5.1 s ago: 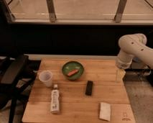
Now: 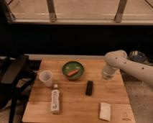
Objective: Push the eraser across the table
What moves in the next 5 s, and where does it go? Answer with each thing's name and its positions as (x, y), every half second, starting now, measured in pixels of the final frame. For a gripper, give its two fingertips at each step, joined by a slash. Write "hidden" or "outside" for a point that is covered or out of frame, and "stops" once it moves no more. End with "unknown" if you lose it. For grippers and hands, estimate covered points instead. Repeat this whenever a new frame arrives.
black eraser: (89, 88) (88, 88) (88, 88) (87, 88) (86, 88) (86, 88) (85, 88) (84, 88) (84, 88) (83, 88) (82, 88)
robot's right gripper: (102, 84)/(101, 83) (98, 85)/(98, 84) (96, 85)/(95, 84) (94, 86)/(94, 85) (95, 88)/(95, 87) (95, 91)/(94, 88) (86, 89)/(86, 88) (78, 87)/(78, 86) (77, 86)/(77, 85) (87, 86)/(87, 85) (88, 90)/(88, 89)

